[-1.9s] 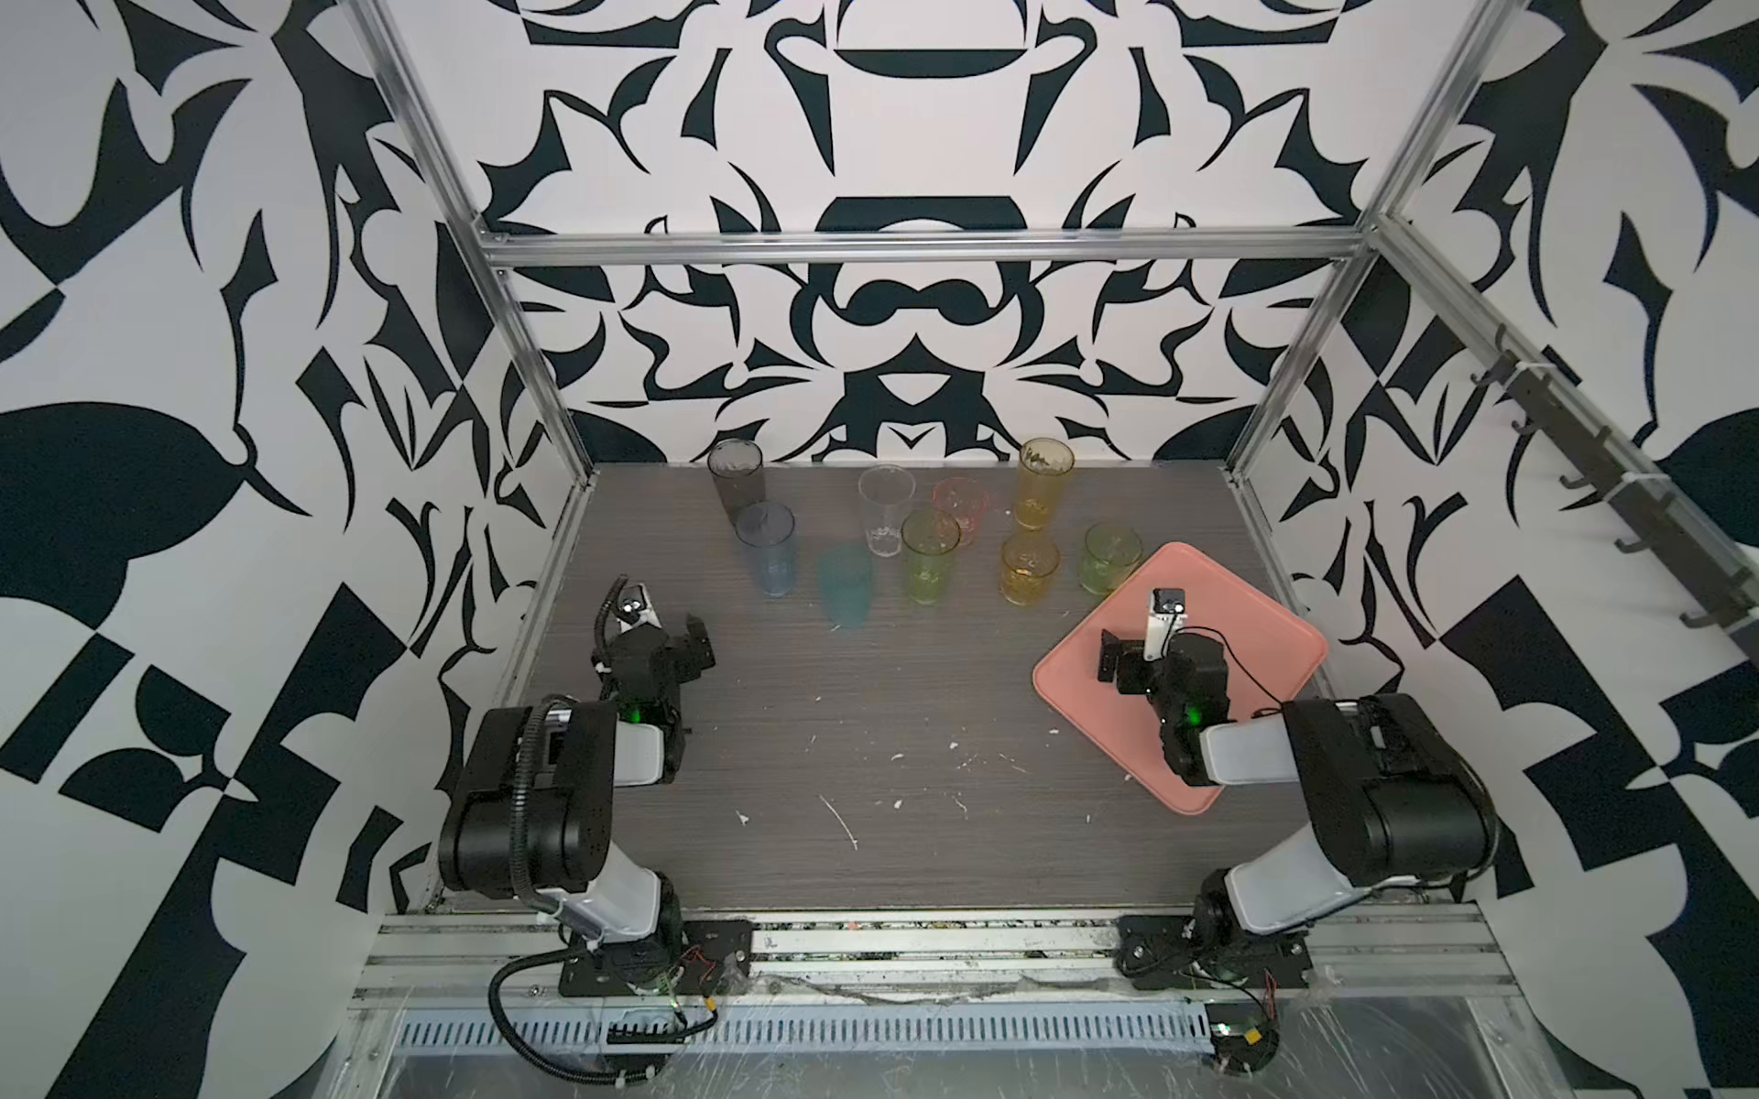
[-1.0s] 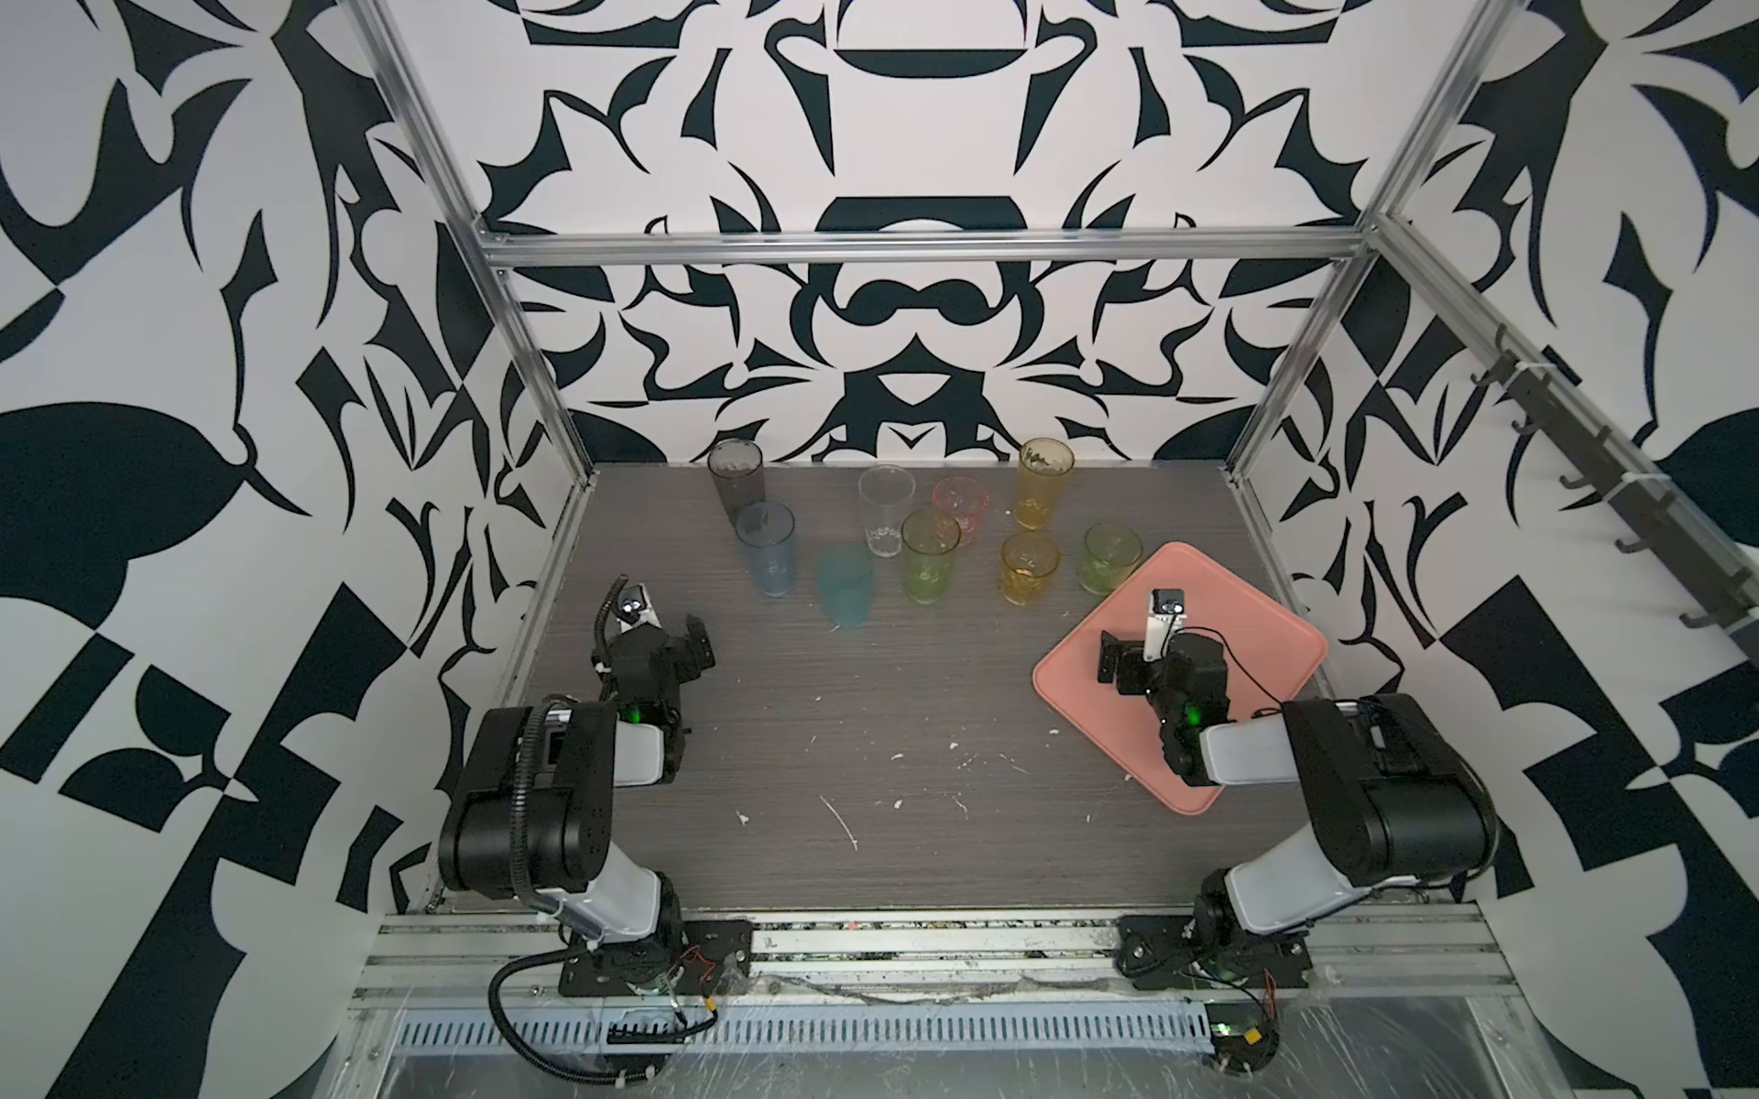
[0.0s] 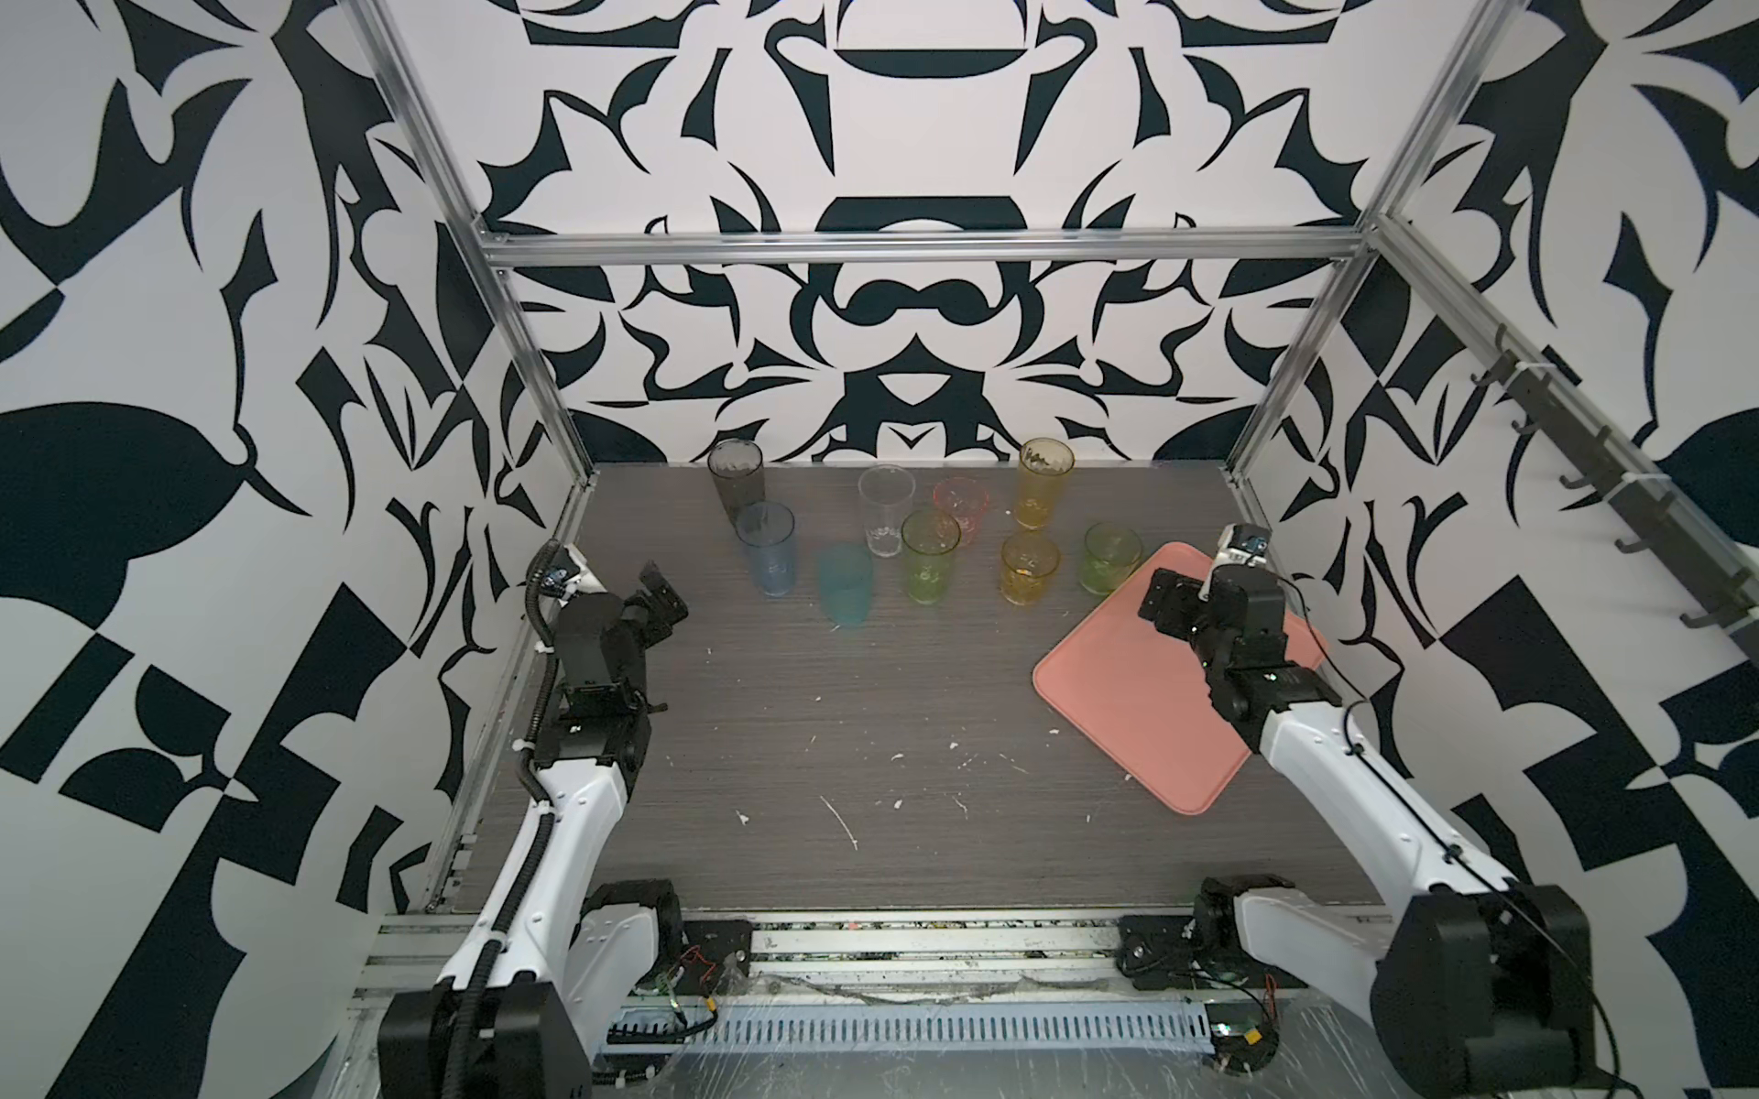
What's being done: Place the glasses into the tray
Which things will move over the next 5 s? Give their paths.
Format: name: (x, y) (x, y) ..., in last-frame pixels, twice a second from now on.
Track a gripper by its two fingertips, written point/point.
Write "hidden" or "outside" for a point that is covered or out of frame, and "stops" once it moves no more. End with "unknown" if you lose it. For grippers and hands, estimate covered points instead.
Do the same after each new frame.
pink tray: (1182, 673) (1182, 673) (1182, 673) (1182, 673) (1182, 673) (1182, 673) (1187, 701) (1172, 732) (1133, 747) (1101, 747) (1094, 745)
robot's left gripper: (583, 602)/(653, 565) (630, 638)/(691, 596) (717, 665)/(770, 630) (784, 680)/(837, 657) (799, 685)/(854, 665) (800, 680)/(854, 660) (798, 681)/(853, 661) (797, 682)/(852, 661) (795, 687)/(850, 667) stops
robot's right gripper: (1157, 575)/(1222, 597) (1114, 620)/(1169, 638) (1062, 692)/(1118, 695) (1054, 713)/(1100, 714) (1056, 725)/(1093, 725) (1066, 728)/(1091, 728) (1065, 724)/(1073, 723) (1035, 719)/(1035, 719) (988, 715)/(988, 715) (951, 709)/(951, 709) (930, 713)/(949, 714)

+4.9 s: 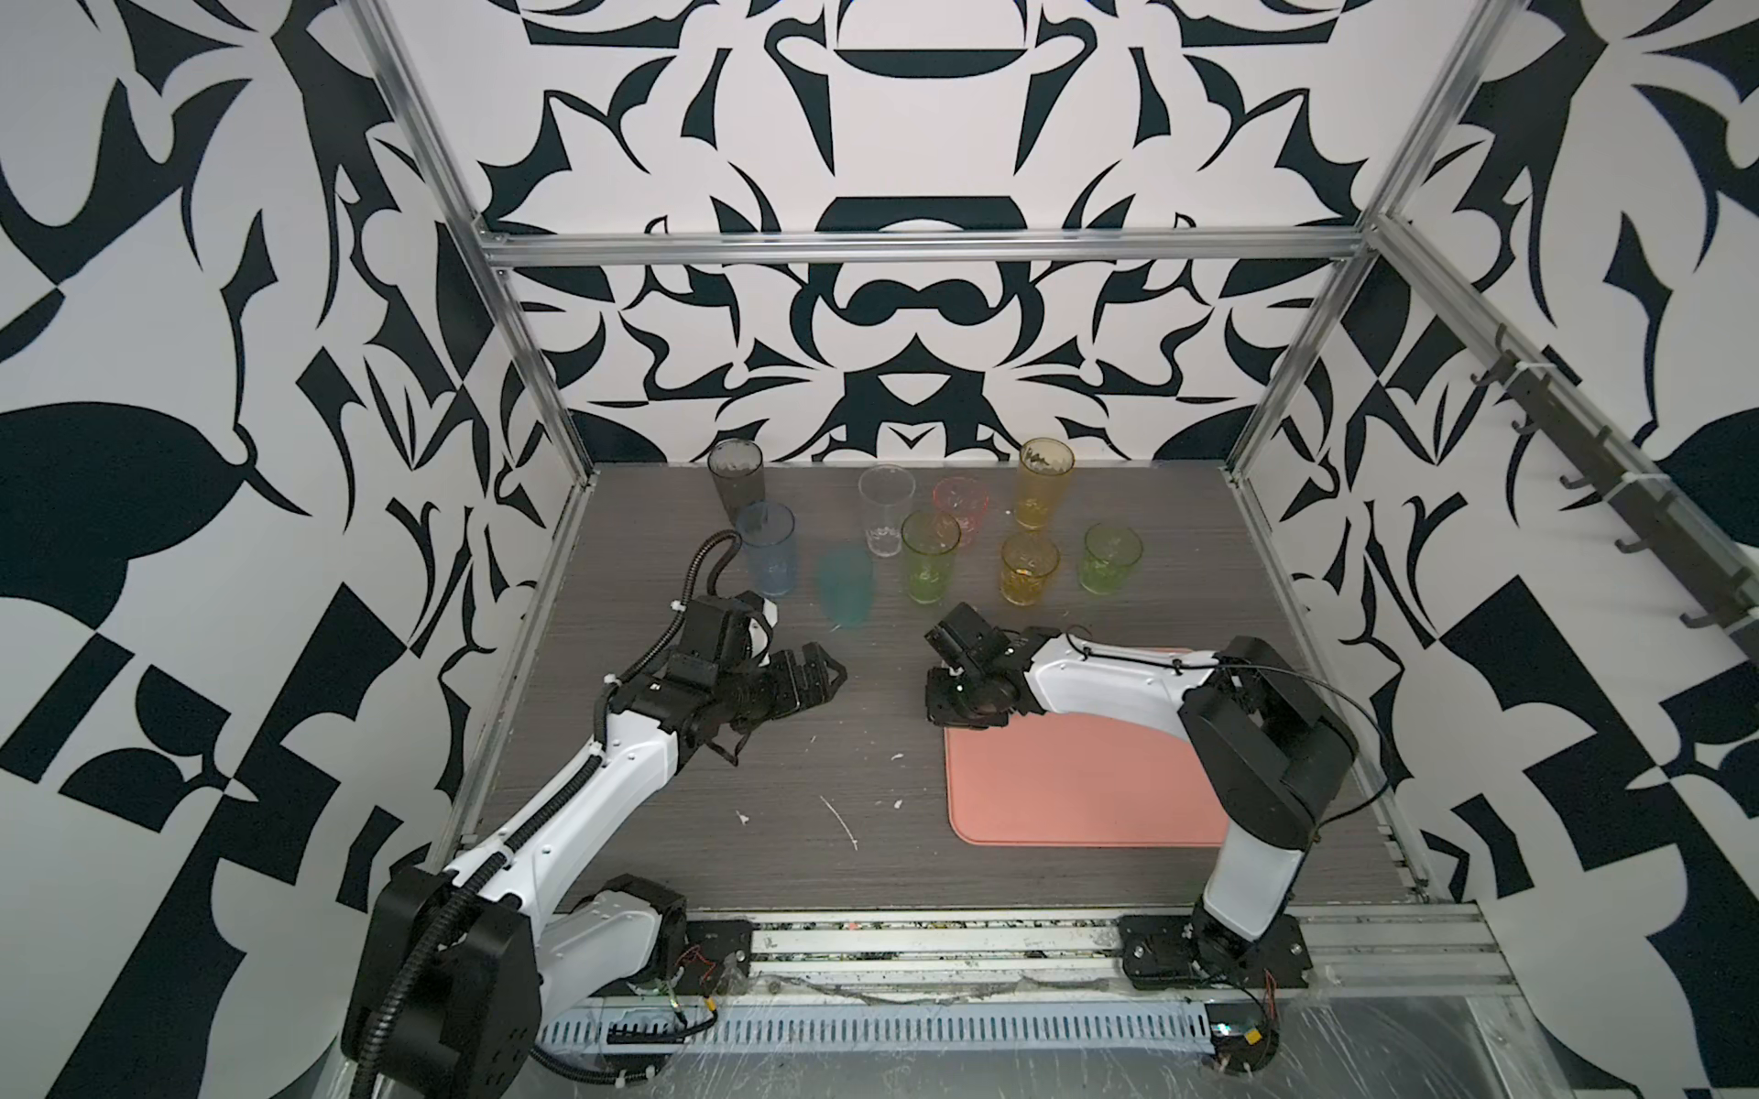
pink tray: (1094, 745) (1094, 745) (1094, 745) (1094, 745) (1094, 745) (1094, 745) (1094, 745) (1088, 745) (1032, 740) (976, 743) (949, 738)
robot's left gripper: (789, 696)/(846, 674) (792, 696)/(848, 670) (832, 704)/(892, 688) (904, 711)/(966, 705) (933, 720)/(976, 716) (943, 739)/(964, 737) (948, 742)/(957, 741) (948, 742)/(951, 742) (885, 735)/(888, 735) (825, 740)/(828, 740) (801, 739)/(803, 739)
robot's right gripper: (935, 712)/(948, 714) (929, 671)/(955, 672) (988, 673)/(1018, 670) (1040, 670)/(1080, 664) (1042, 694)/(1085, 686) stops

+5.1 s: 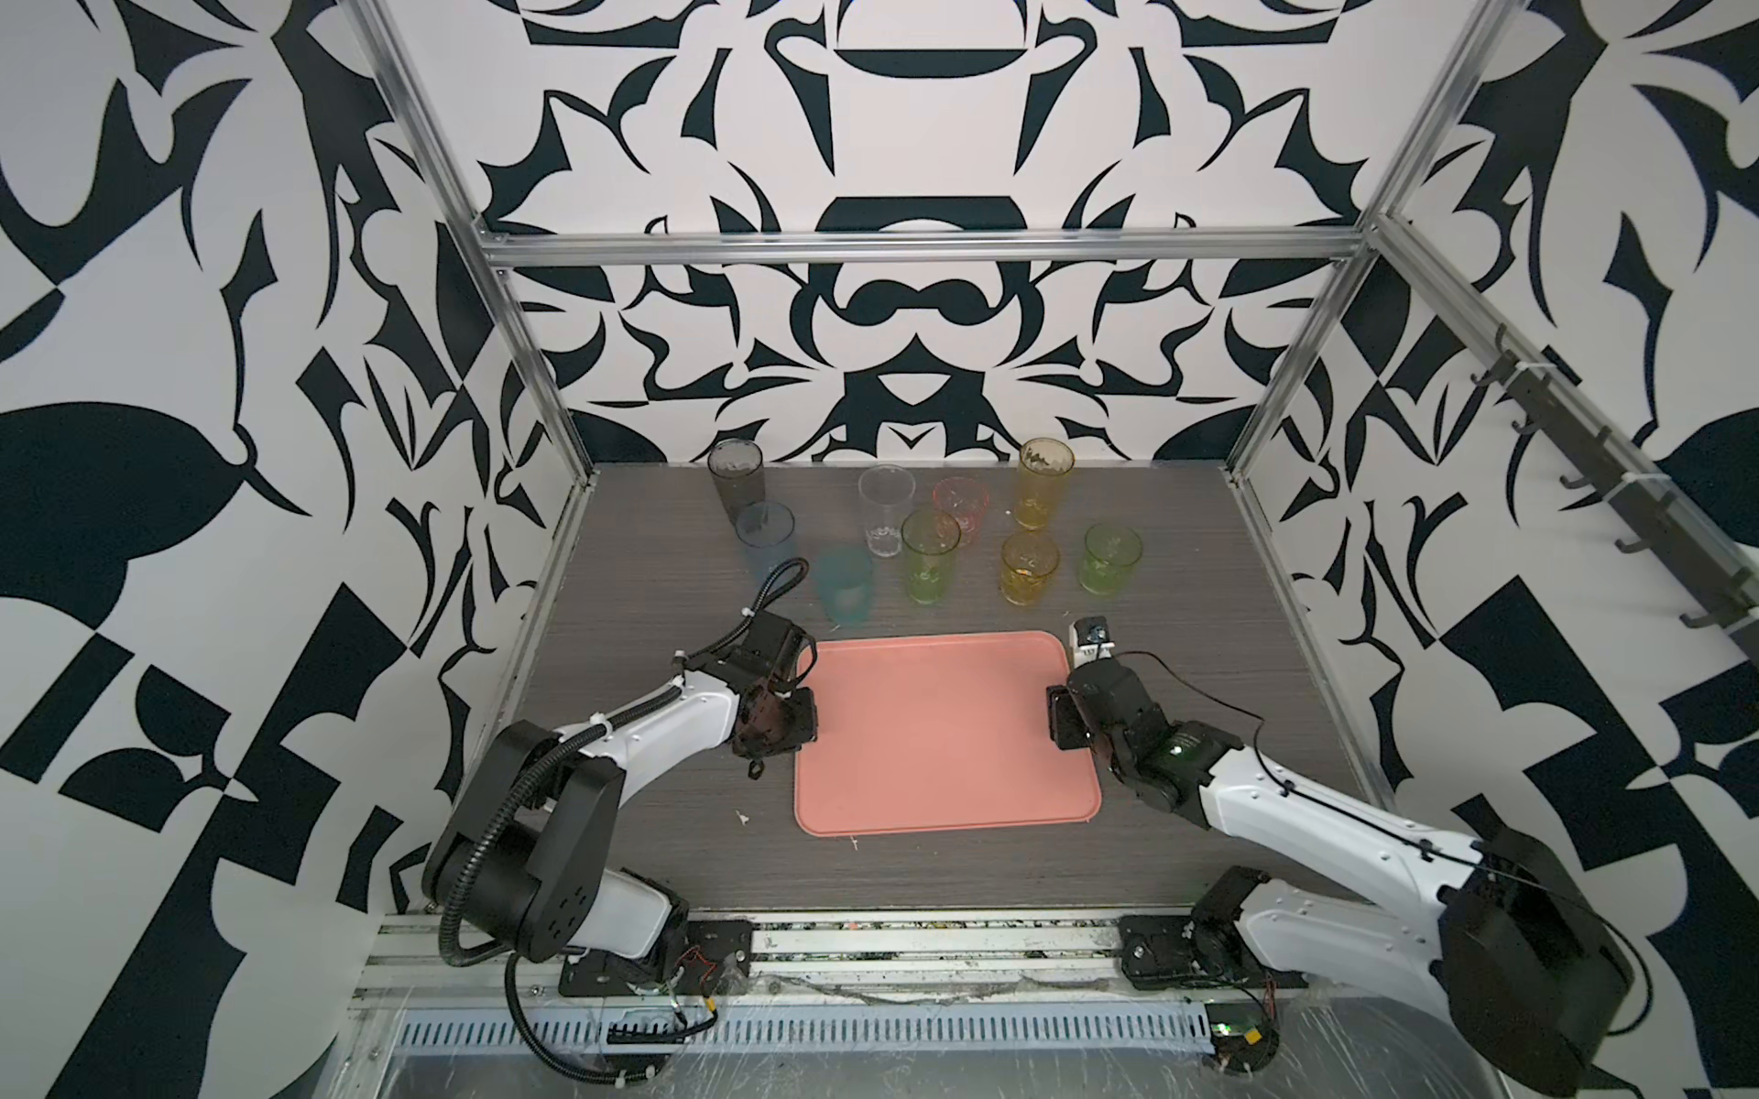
robot's left gripper: (799, 736)/(801, 736) (806, 737)/(808, 736) (796, 732)/(819, 729) (767, 664)/(806, 654) (701, 568)/(739, 545) (682, 514)/(715, 489) (691, 476)/(722, 454) (698, 477)/(726, 458) (698, 484)/(726, 466) stops

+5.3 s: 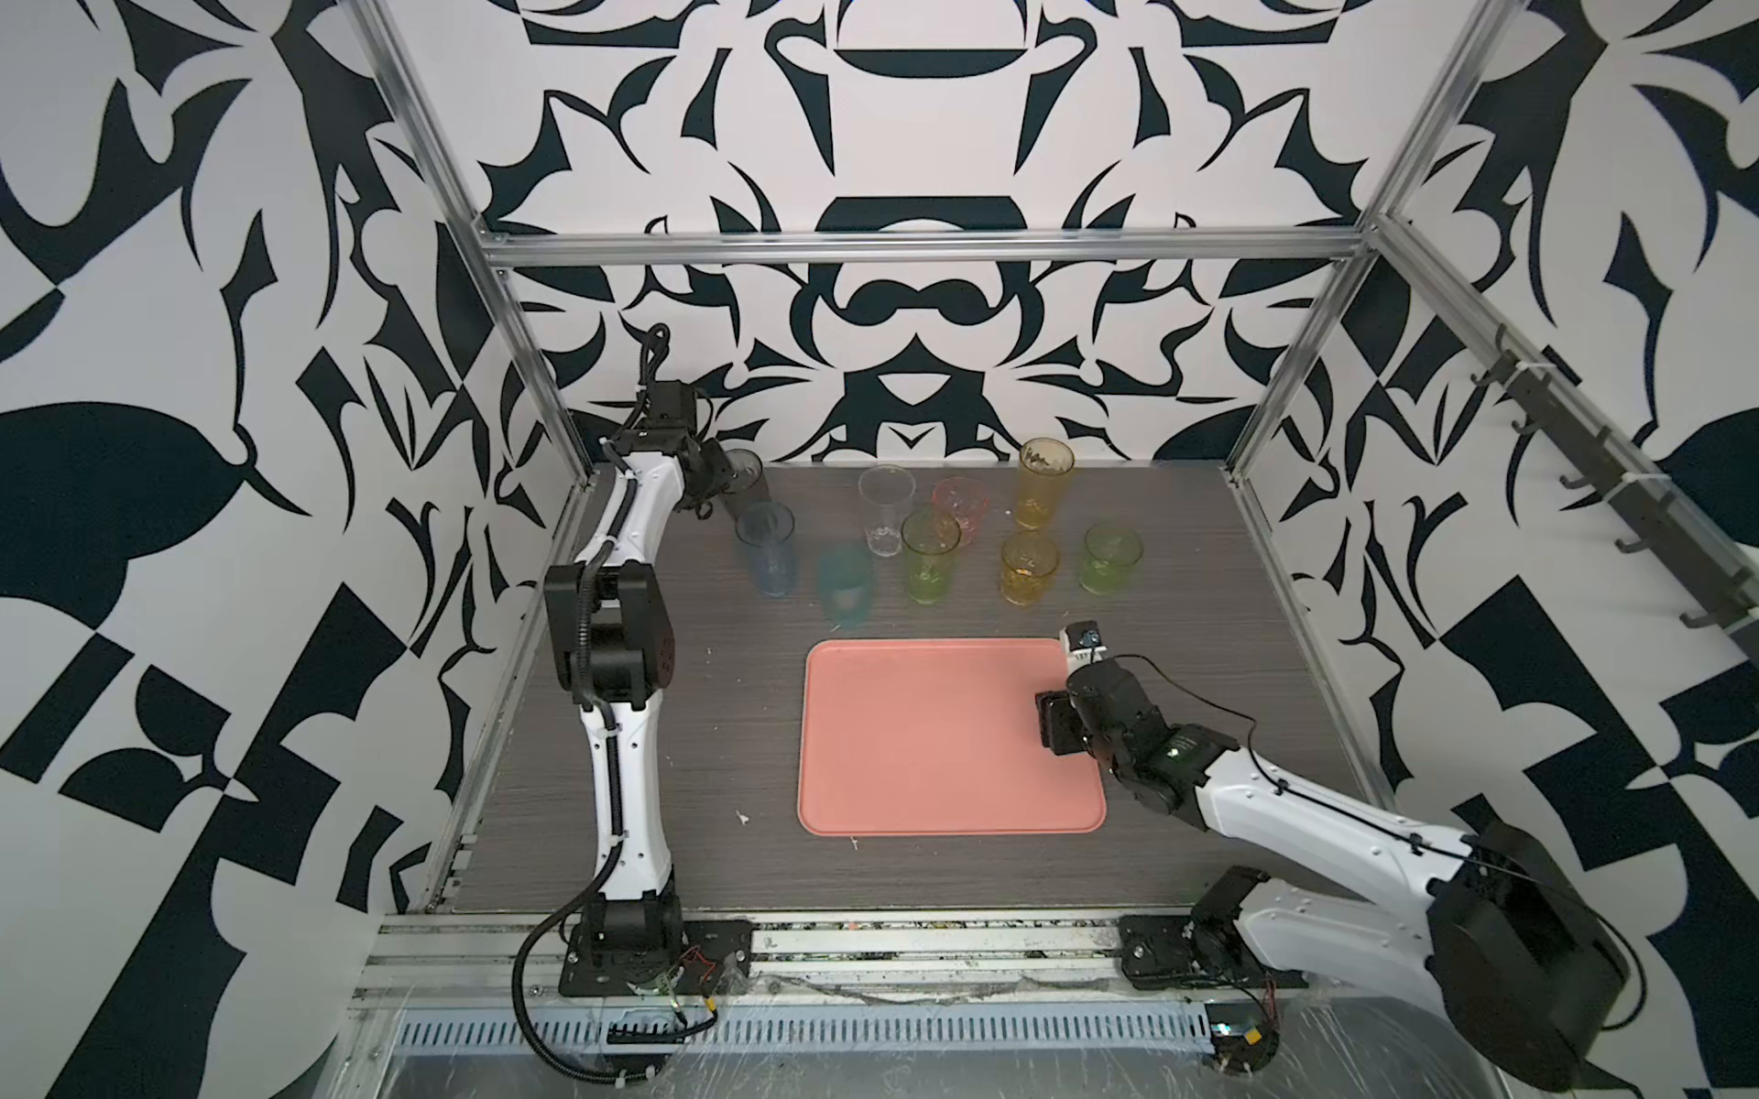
tall dark grey glass: (742, 489) (729, 498) (703, 509) (673, 563) (703, 617) (759, 652) (805, 666) (821, 660) (836, 653) stops
robot's left gripper: (707, 484)/(717, 478) (704, 491)/(708, 488) (665, 510)/(669, 507) (623, 566)/(628, 563) (650, 626)/(656, 624) (717, 650)/(723, 649) (772, 661)/(777, 661) (793, 651)/(799, 651) (806, 635)/(811, 635) stops

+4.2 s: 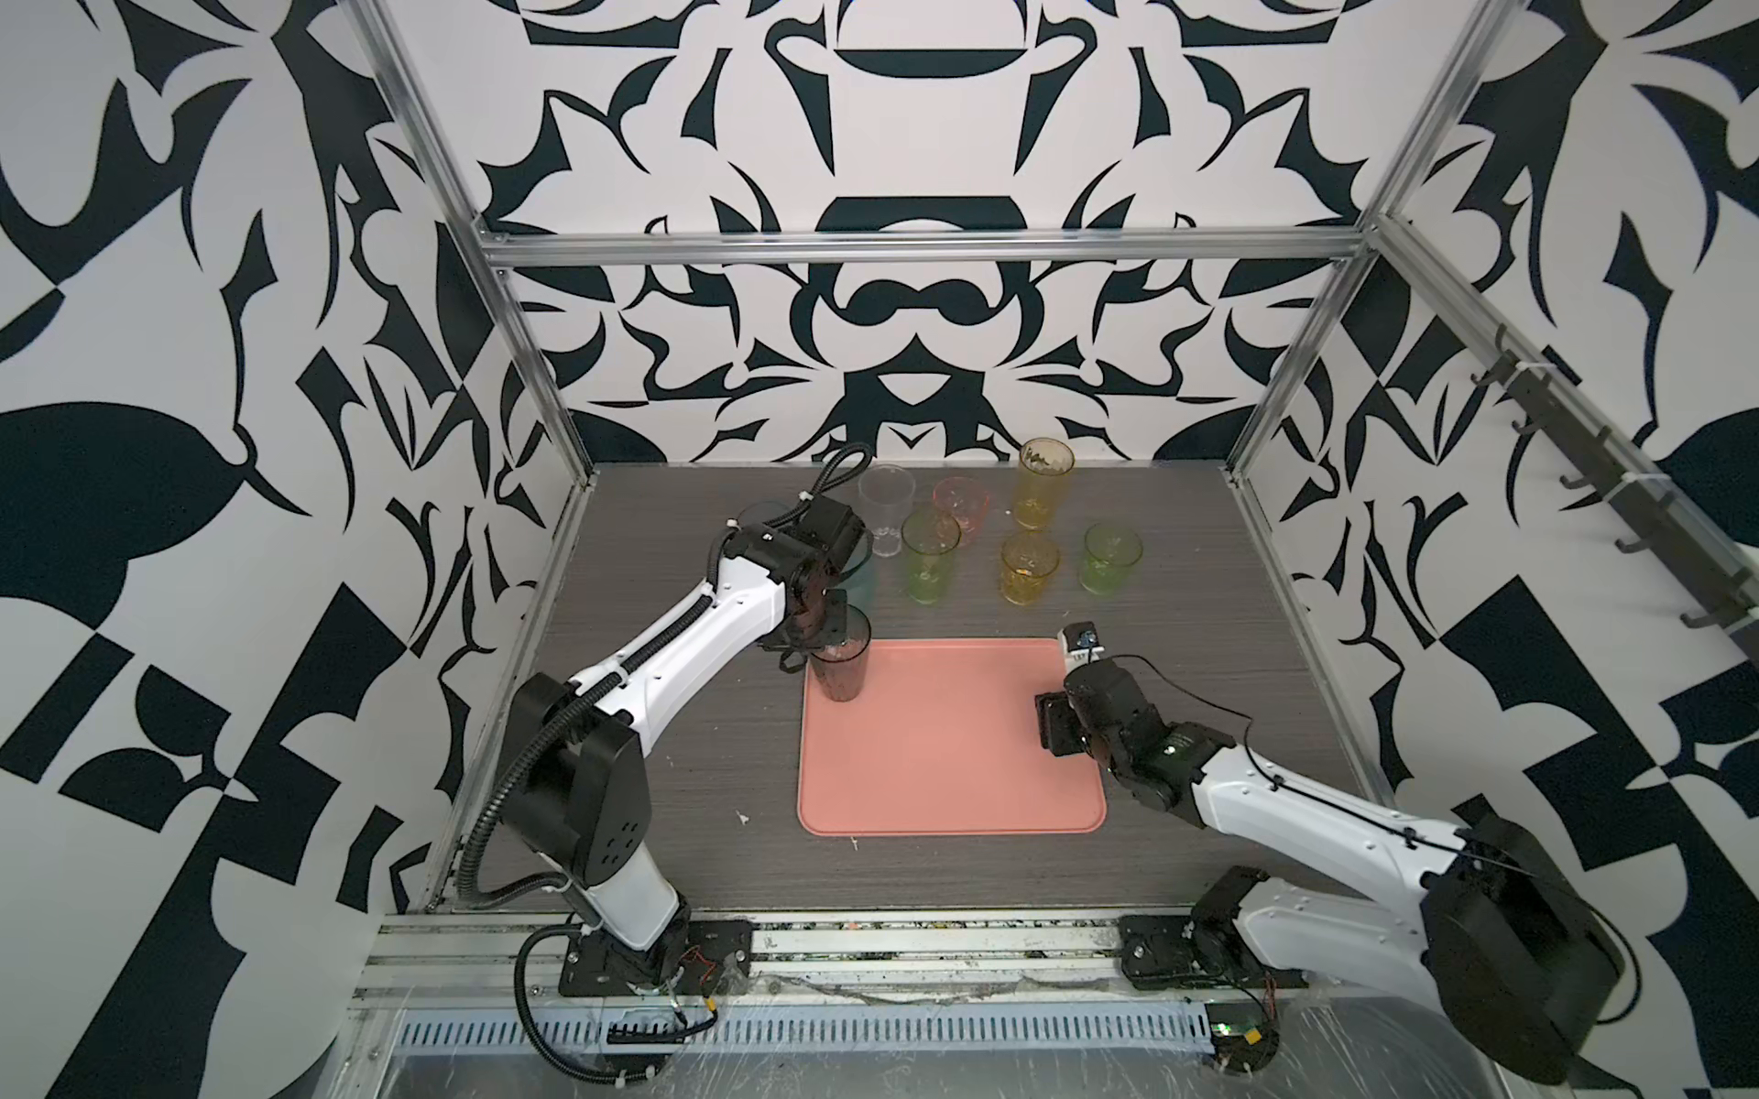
robot's left gripper: (807, 637)/(813, 637) (812, 632)/(817, 632) (809, 628)/(824, 629) (806, 611)/(837, 612) (785, 568)/(824, 566) (721, 526)/(763, 514) (688, 519)/(731, 499) (702, 522)/(743, 503) (714, 532)/(753, 513) (720, 541)/(755, 524) (727, 545)/(752, 533)

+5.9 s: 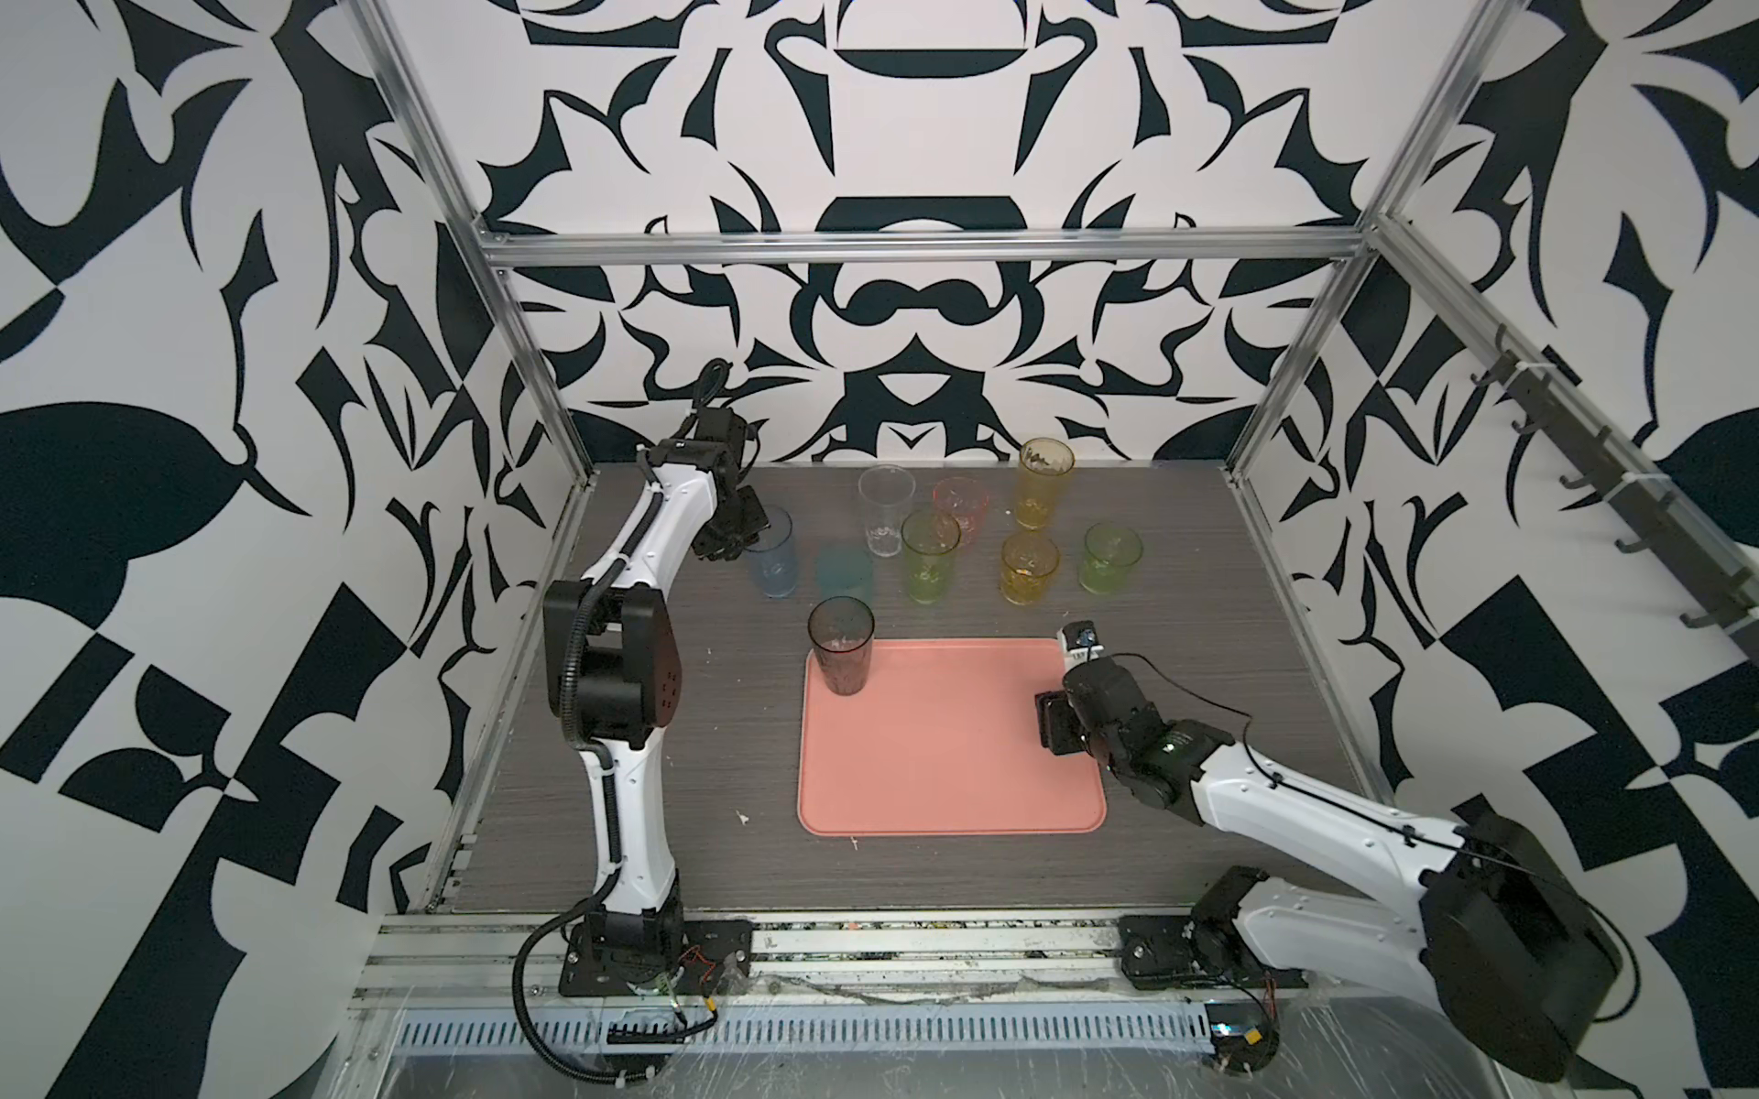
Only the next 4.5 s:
tall blue glass: (770, 549) (770, 549) (768, 557) (745, 587) (735, 633) (741, 675) (776, 708) (817, 725) (836, 714) (844, 709)
robot's left gripper: (732, 546)/(742, 542) (735, 547)/(739, 545) (733, 551)/(737, 549) (707, 585)/(712, 583) (686, 635)/(692, 633) (693, 676)/(699, 675) (736, 705)/(742, 705) (780, 714)/(785, 714) (797, 704)/(803, 703) (806, 699)/(811, 698)

